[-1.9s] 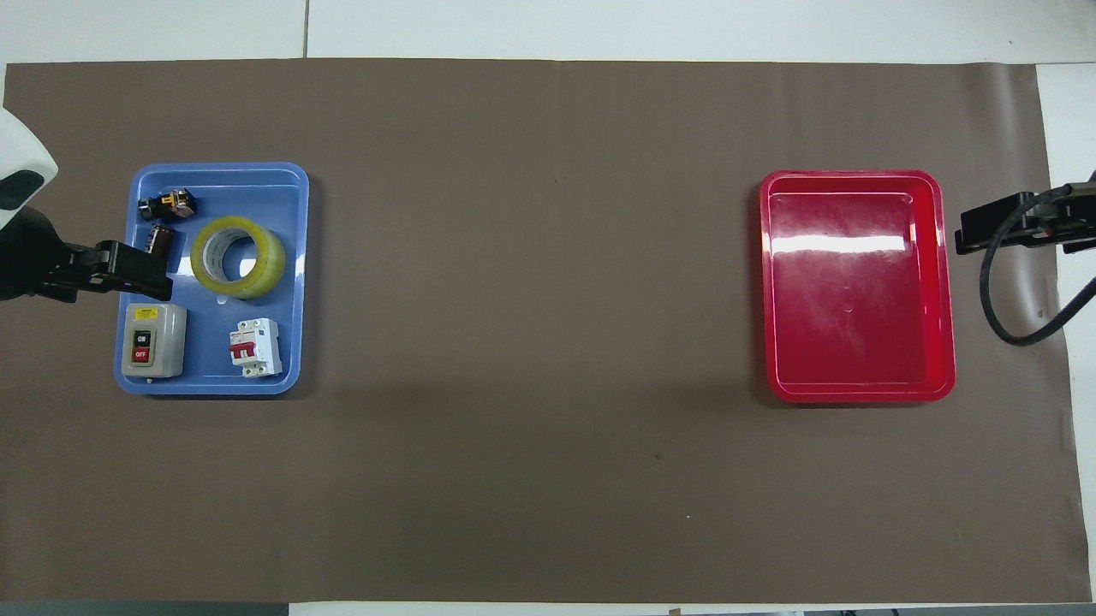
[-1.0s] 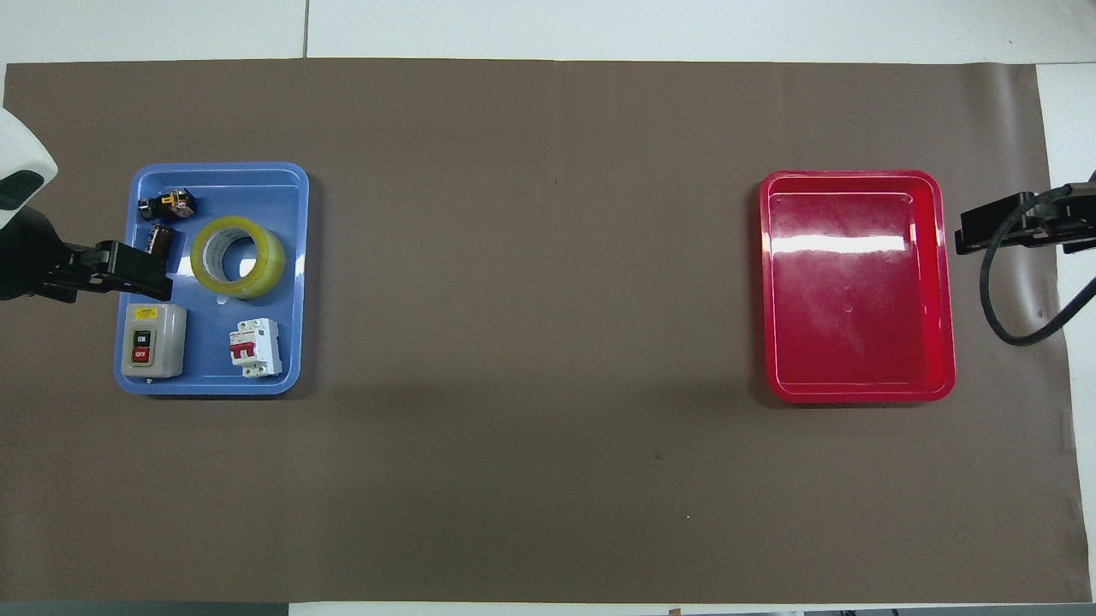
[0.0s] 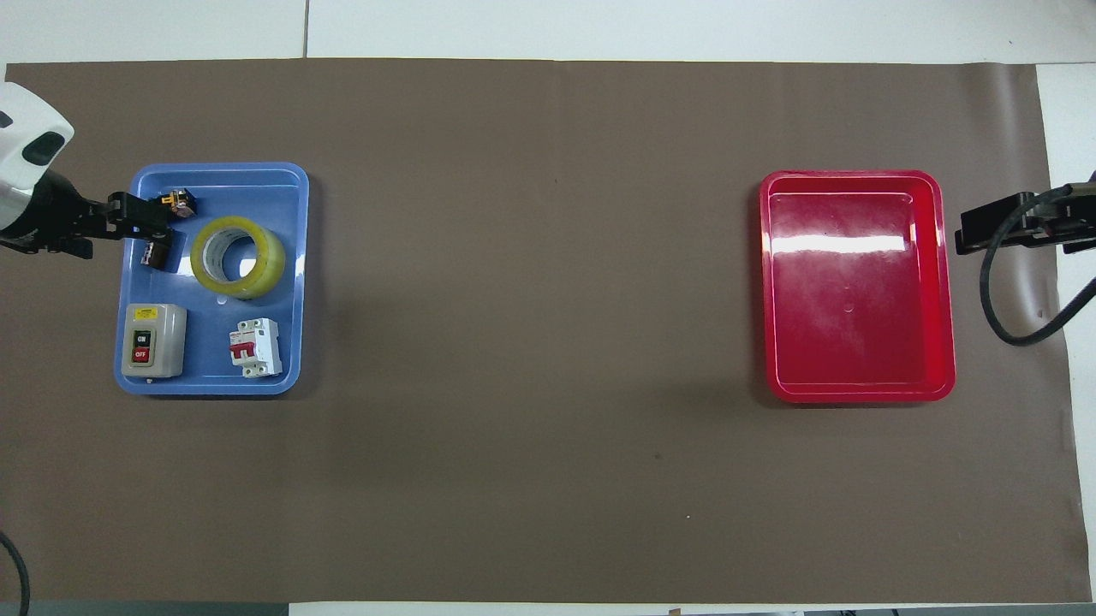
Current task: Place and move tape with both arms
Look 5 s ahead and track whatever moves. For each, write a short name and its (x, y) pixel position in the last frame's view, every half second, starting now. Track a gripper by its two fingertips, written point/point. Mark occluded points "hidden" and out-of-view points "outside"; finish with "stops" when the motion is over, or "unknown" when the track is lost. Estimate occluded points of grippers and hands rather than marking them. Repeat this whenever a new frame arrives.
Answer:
yellow tape roll: (238, 257) (238, 257) (238, 257) (238, 257) (315, 221) (494, 260) (538, 274) stops
robot's left gripper: (159, 233)/(85, 245) (193, 251)/(139, 262) (203, 256)/(167, 265) (206, 258)/(193, 262) (249, 225)/(234, 229) (497, 261)/(483, 267) (517, 276)/(494, 287) (347, 211)/(278, 243) (163, 275)/(76, 287) (180, 307)/(95, 314) (183, 290)/(98, 297)
robot's right gripper: (1068, 239)/(965, 241) (1068, 239)/(965, 241) (1068, 239)/(965, 241) (1068, 239)/(965, 241) (1068, 239)/(965, 241) (1068, 239)/(965, 240) (1068, 239)/(965, 240) (1058, 244)/(958, 246) (931, 234)/(841, 247) (681, 247)/(611, 261) (610, 259)/(548, 268)

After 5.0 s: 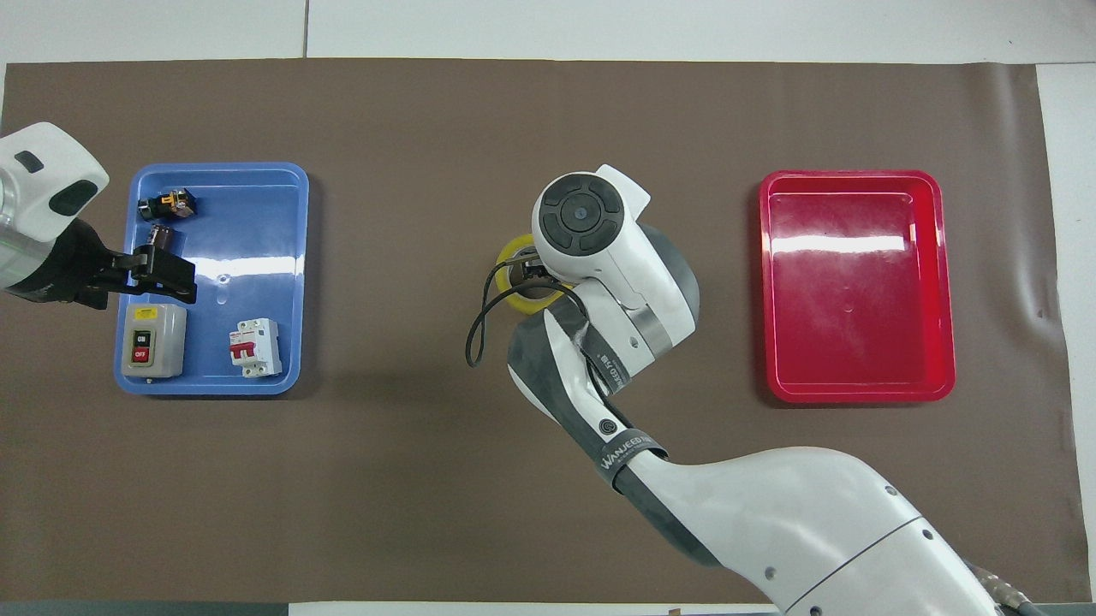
yellow tape roll: (536, 274) (536, 274) (539, 280) (578, 254) (775, 256) (856, 284) (868, 301) stops
robot's right gripper: (610, 259)/(549, 269) (596, 262)/(542, 276) (580, 269)/(562, 274) (612, 254)/(598, 257) (814, 235)/(798, 241) (904, 264)/(890, 272) (897, 283)/(883, 290) (908, 291)/(894, 297) (902, 290)/(888, 295) (912, 283)/(877, 293) (1037, 249)/(956, 250)

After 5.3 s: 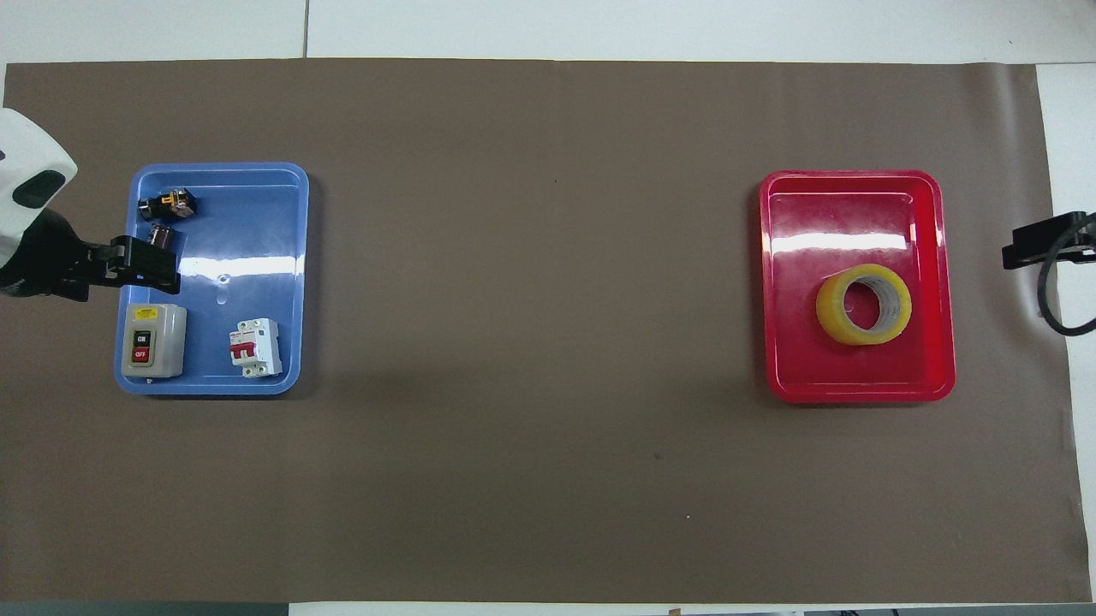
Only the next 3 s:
robot's right gripper: outside/(1018, 256) outside/(1037, 262) outside/(1005, 276) (1081, 275)/(976, 277) (1089, 267)/(985, 274) stops

